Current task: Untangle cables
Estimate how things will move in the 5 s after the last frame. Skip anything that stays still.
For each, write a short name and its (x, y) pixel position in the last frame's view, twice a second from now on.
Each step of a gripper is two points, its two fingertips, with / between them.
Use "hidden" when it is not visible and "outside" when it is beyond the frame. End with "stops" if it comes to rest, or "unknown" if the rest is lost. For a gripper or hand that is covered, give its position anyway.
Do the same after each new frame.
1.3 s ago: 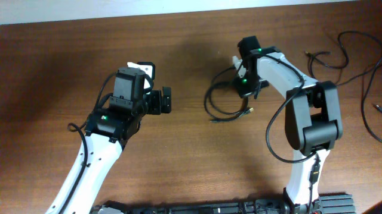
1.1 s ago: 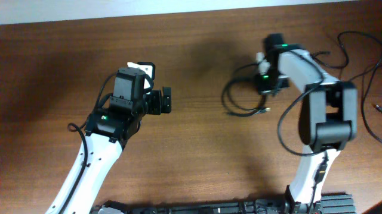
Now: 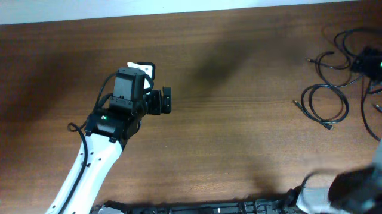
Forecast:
robot's left gripper: (138, 91)/(169, 92) (138, 91)/(169, 92) (138, 91)/(169, 92) (138, 91)/(169, 93) (138, 91)/(169, 93) (138, 91)/(169, 93) (138, 91)/(169, 93) (138, 91)/(169, 93) (134, 93)/(165, 95) (137, 71)/(169, 80) (105, 112)/(138, 113)
robot's right gripper: (354, 60)/outside (281, 50)/(311, 50) (271, 54)/(299, 52) (259, 68)/(289, 56) (254, 105)/(283, 92) (257, 116)/(286, 106) (266, 117)/(296, 112) stops

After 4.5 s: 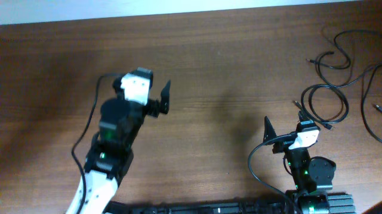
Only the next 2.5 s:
robot's left gripper: (137, 71)/(169, 80) (105, 112)/(138, 113) (98, 129)/(128, 124) (102, 127)/(133, 125) stops

